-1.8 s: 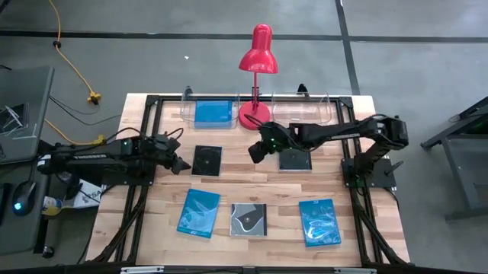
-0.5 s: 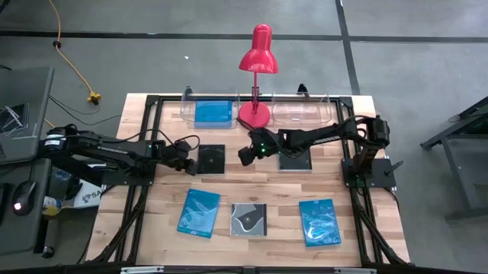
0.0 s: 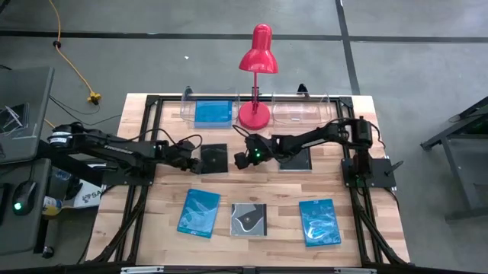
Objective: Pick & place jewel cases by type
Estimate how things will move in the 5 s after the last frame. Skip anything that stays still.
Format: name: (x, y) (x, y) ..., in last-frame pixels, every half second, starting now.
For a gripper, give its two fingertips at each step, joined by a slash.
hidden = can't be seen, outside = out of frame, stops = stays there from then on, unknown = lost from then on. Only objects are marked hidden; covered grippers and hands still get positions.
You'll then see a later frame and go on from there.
black CD jewel case: (214, 158) (221, 157) (221, 157) (221, 156) (221, 156) (222, 157) (223, 159) (225, 158) (227, 159) (229, 159) (231, 158)
robot's left gripper: (200, 166)/(203, 168) (207, 167)/(210, 168) (207, 167)/(211, 168) (210, 166)/(213, 167) (210, 165)/(213, 167) (208, 165)/(212, 167) (208, 165)/(211, 167) (209, 163)/(213, 165) (211, 163)/(214, 165) (213, 165)/(216, 166) (218, 165)/(220, 168)
robot's right gripper: (235, 164)/(243, 162) (238, 165)/(246, 163) (235, 167)/(243, 165) (233, 164)/(241, 162) (229, 164)/(236, 163) (227, 164)/(233, 162) (227, 172)/(232, 169) (224, 171)/(228, 168) (223, 171)/(226, 169) (221, 169)/(223, 167) (220, 168)/(221, 165)

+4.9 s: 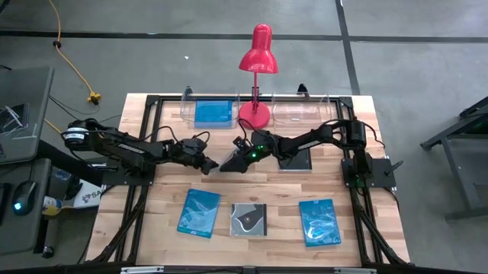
robot's left gripper: (217, 165)/(220, 167) (219, 166)/(221, 168) (219, 165)/(221, 167) (217, 162)/(220, 164) (218, 161)/(220, 164) (221, 157)/(223, 161) (218, 149)/(220, 152) (217, 149)/(219, 153) (223, 157)/(224, 160) (228, 152)/(229, 156) (222, 149)/(224, 153)
robot's right gripper: (220, 168)/(222, 166) (220, 166)/(221, 164) (220, 164)/(222, 161) (221, 163)/(224, 160) (227, 161)/(230, 159) (250, 153)/(258, 147) (255, 157)/(265, 153) (256, 164)/(267, 164) (251, 169)/(262, 169) stops

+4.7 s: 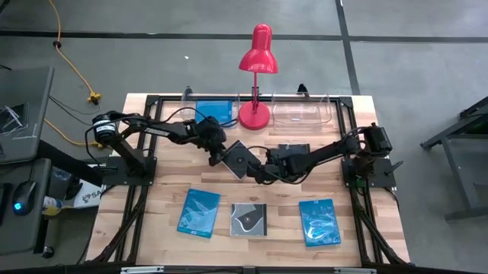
robot's left gripper: (226, 150)/(227, 154) (223, 152)/(224, 156) (223, 159)/(224, 163) (224, 161)/(225, 165) stops
robot's right gripper: (254, 169)/(265, 170) (254, 166)/(265, 167) (252, 172)/(263, 173) (250, 171)/(261, 172) (248, 172)/(258, 173) (247, 170)/(257, 171) (249, 169)/(258, 172) (251, 170)/(261, 173) (248, 167)/(258, 171) (246, 164)/(256, 167) (245, 165)/(255, 167)

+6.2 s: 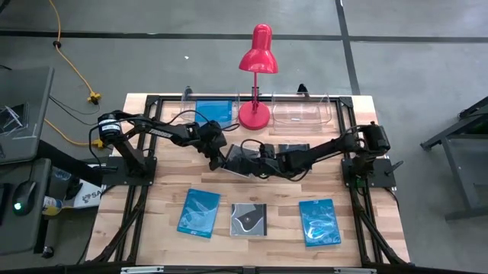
black CD jewel case: (241, 161) (242, 158) (243, 159) (243, 159) (243, 159) (243, 158) (242, 158) (242, 158) (242, 157) (233, 143) (228, 129)
robot's left gripper: (226, 164)/(227, 168) (230, 165)/(231, 169) (233, 164)/(233, 167) (233, 163)/(233, 167) (233, 163)/(233, 167) (232, 163)/(233, 167) (232, 164)/(232, 168) (226, 161)/(227, 165) (220, 148)/(220, 152) (206, 136)/(206, 141) (205, 132)/(205, 137)
robot's right gripper: (243, 160)/(252, 161) (237, 154)/(246, 155) (236, 152)/(245, 152) (239, 154)/(244, 154) (241, 154)/(245, 154) (244, 155)/(246, 155) (247, 155)/(247, 155) (247, 156)/(248, 156) (249, 155)/(249, 155) (243, 142)/(243, 142) (244, 129)/(244, 129)

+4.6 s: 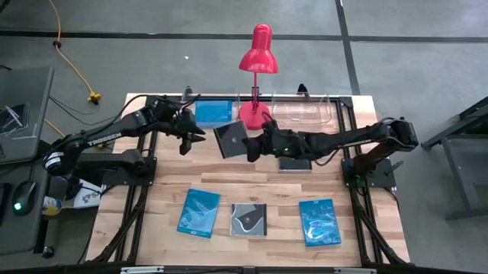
black CD jewel case: (231, 139) (228, 126) (235, 123) (253, 116) (283, 128) (320, 155) (356, 182) (361, 189) (312, 144) (304, 93) (324, 86)
robot's left gripper: (205, 134)/(206, 139) (204, 131)/(205, 135) (204, 125)/(206, 130) (207, 123)/(209, 127) (216, 126)/(218, 130) stops
robot's right gripper: (242, 139)/(243, 139) (243, 127)/(244, 126) (249, 118)/(249, 117) (273, 107)/(273, 107) (304, 99)/(304, 98) (341, 110)/(341, 110) (377, 166)/(377, 166) (376, 177)/(376, 177) (328, 132)/(328, 132) (312, 81)/(313, 80) (330, 80)/(330, 80)

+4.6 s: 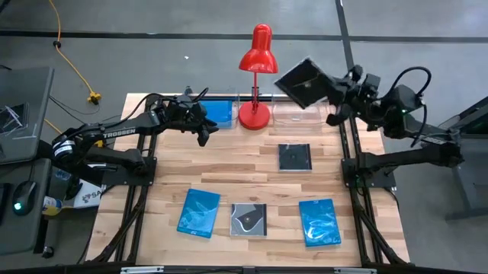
black CD jewel case: (305, 83) (325, 87) (324, 94) (307, 101) (295, 106) (290, 109) (292, 111) (294, 111) (296, 112) (300, 112) (303, 113)
robot's right gripper: (317, 76)/(317, 76) (333, 82)/(333, 82) (325, 89)/(325, 89) (309, 86)/(309, 86) (298, 90)/(298, 90) (289, 92)/(289, 92) (286, 95)/(287, 94) (285, 100)/(288, 100) (292, 105)/(295, 104) (296, 104)/(300, 104) (295, 106)/(302, 105)

